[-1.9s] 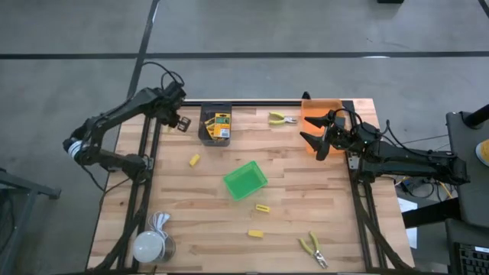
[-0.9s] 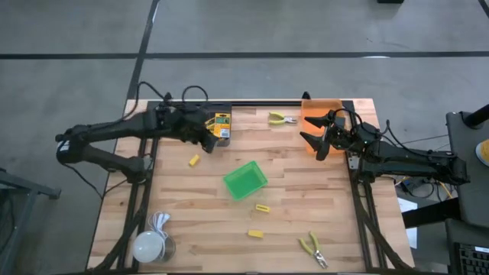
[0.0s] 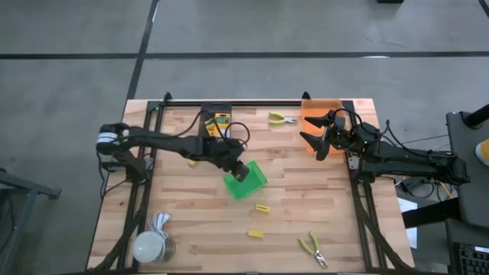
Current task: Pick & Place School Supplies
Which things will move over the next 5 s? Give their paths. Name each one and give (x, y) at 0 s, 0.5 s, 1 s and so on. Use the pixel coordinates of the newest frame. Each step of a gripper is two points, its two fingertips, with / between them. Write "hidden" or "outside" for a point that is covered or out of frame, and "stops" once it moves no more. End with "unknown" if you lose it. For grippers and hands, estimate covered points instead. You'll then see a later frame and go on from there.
robot's left gripper: (242, 168)/(244, 169) (240, 172)/(242, 173) (239, 172)/(242, 174) (244, 168)/(248, 172) (248, 155)/(251, 160) (246, 150)/(249, 155) (246, 150)/(249, 156) (238, 150)/(241, 156) (212, 146)/(217, 150) (189, 146)/(195, 149) (185, 153)/(190, 157)

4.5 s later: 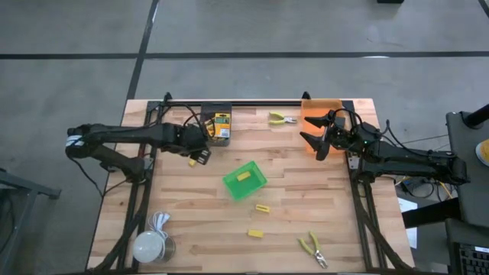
small yellow plastic case: (195, 160) hidden hidden hidden hidden hidden hidden (233, 146) (243, 165) (248, 171) hidden
robot's left gripper: (189, 146)/(195, 149) (185, 153)/(190, 157) (191, 157)/(196, 160) (191, 161)/(196, 165) (192, 162)/(195, 164) (196, 160)/(200, 162) (207, 147)/(210, 150) (229, 146)/(232, 149) (242, 163)/(244, 166) (243, 172)/(246, 174) (241, 177)/(244, 180)

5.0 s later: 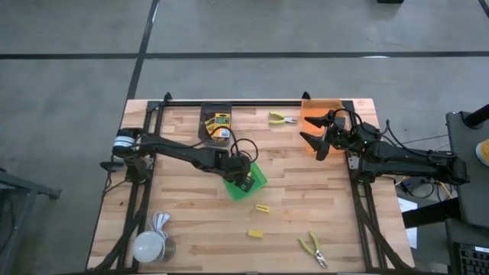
robot's left gripper: (241, 177)/(244, 180) (241, 179)/(244, 181) (240, 179)/(245, 182) (243, 177)/(248, 181) (250, 157)/(255, 163) (251, 174)/(254, 182) (251, 203)/(251, 212) (256, 211)/(256, 220) (262, 229)/(260, 238) stops

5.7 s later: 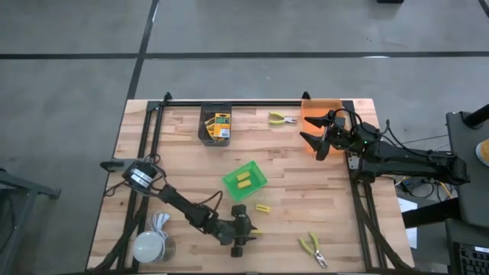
small yellow plastic case: (255, 231) (255, 230) (255, 229) (250, 207) (244, 185) (242, 179) (243, 182) hidden hidden (244, 190) (244, 190)
robot's left gripper: (257, 229)/(257, 238) (257, 228)/(257, 234) (257, 229)/(257, 232) (254, 215)/(254, 218) (242, 182)/(244, 184) (238, 176)/(240, 178) (238, 177)/(239, 179) (240, 181)/(242, 183) (243, 179)/(247, 183) (263, 183)/(265, 191) (258, 189)/(262, 197)

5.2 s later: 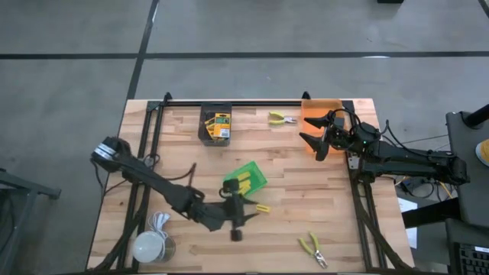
robot's left gripper: (258, 199)/(259, 209) (227, 194)/(225, 204) (199, 183)/(196, 192) (195, 181)/(191, 190) stops
robot's right gripper: (300, 133)/(304, 119) (300, 133)/(303, 120) (300, 133)/(303, 120) (299, 134)/(303, 120) (299, 134)/(303, 120) (299, 133)/(303, 120) (300, 144)/(299, 131) (288, 163)/(288, 148) (280, 185)/(282, 170) (268, 199)/(270, 184) (263, 210)/(265, 194)

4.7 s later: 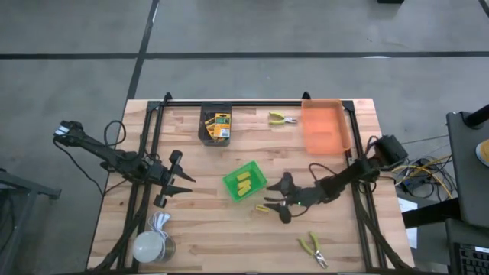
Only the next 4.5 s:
small yellow slotted case: (263, 208) (263, 208) (263, 208) (263, 208) (263, 207) (263, 205) (264, 206) (262, 204) (256, 188) (250, 176)
robot's right gripper: (263, 205)/(265, 190) (264, 215)/(265, 199) (266, 220)/(266, 203) (263, 216)/(265, 201) (264, 213)/(265, 202) (264, 211)/(265, 204) (265, 209)/(265, 206) (263, 207)/(263, 203) (257, 189)/(258, 185) (252, 180)/(253, 177)

